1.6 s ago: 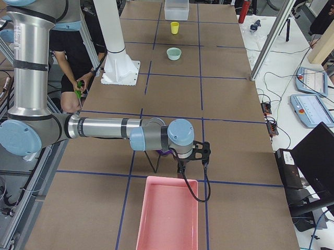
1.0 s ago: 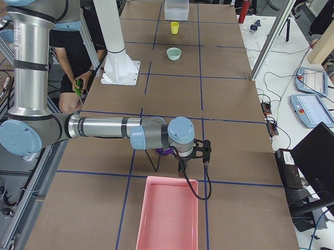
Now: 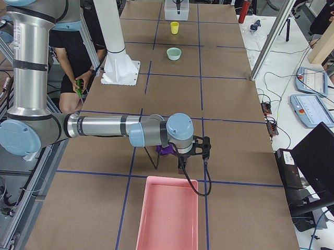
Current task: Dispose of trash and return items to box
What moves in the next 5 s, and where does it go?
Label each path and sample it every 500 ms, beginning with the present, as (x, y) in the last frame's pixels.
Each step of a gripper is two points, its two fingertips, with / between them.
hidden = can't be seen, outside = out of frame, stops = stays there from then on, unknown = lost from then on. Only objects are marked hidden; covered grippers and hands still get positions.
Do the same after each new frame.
yellow cup: (175, 28) (175, 28) (175, 28) (175, 28) (175, 28) (175, 25) (177, 21) (183, 16) (189, 8) hidden hidden
robot's left gripper: (178, 12)/(178, 15) (175, 19)/(175, 22) (174, 22)/(174, 26) (174, 24)/(174, 28) (174, 27)/(174, 28) (174, 24)/(174, 25) (175, 21)/(175, 22) (181, 16)/(181, 16) (188, 8)/(188, 8) outside outside
robot's right gripper: (185, 151)/(183, 170) (185, 151)/(183, 170) (185, 151)/(183, 170) (185, 151)/(183, 170) (185, 151)/(183, 170) (185, 150)/(184, 168) (184, 143)/(183, 161) (177, 138)/(178, 154) (172, 132)/(173, 146) (168, 131)/(169, 144) (164, 134)/(166, 147)

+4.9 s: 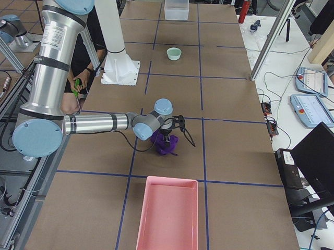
purple cloth: (164, 143) (165, 143) (165, 142) (168, 143) (172, 146) (177, 148) (180, 155) (181, 164) (179, 181) (174, 201) (170, 220)
robot's left gripper: outside outside outside outside outside (179, 6)/(179, 6) (178, 8)/(178, 8) (181, 5)/(180, 8) outside/(186, 3) (187, 6)/(186, 9) (184, 15)/(183, 18)
robot's right gripper: (164, 133)/(166, 146) (162, 138)/(164, 149) (162, 143)/(163, 144) (166, 137)/(166, 138) (172, 134)/(172, 135) (176, 141)/(176, 142) (177, 148)/(177, 150) (177, 157)/(178, 158) (178, 171)/(178, 172) (169, 196)/(169, 197) (168, 213)/(169, 215)

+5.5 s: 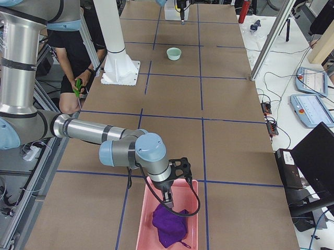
mint green bowl: (174, 54) (174, 54) (174, 54) (174, 54) (174, 54) (177, 49) (183, 41) (188, 32) (192, 23) (197, 14) hidden
robot's left gripper: (182, 24)/(182, 27) (178, 31)/(178, 34) (176, 40)/(177, 44) (174, 47)/(175, 52) (173, 50)/(173, 54) (172, 52)/(172, 52) (177, 43)/(177, 43) (187, 32)/(187, 33) (194, 24)/(194, 24) (198, 13)/(198, 14) (197, 1)/(197, 1)
robot's right gripper: (169, 189)/(171, 204) (174, 161)/(174, 180) (177, 149)/(177, 168) (177, 147)/(177, 165) (177, 147)/(177, 165) (177, 147)/(177, 165) (177, 148)/(177, 166) (178, 150)/(177, 168) (185, 149)/(185, 168) (185, 146)/(185, 164) (185, 146)/(185, 164)

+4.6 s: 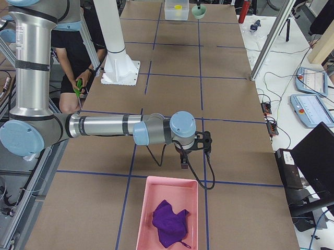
mint green bowl: (198, 11) hidden hidden hidden (177, 5) stops
robot's left gripper: (198, 9)/(198, 10) outside outside outside outside outside outside outside stops

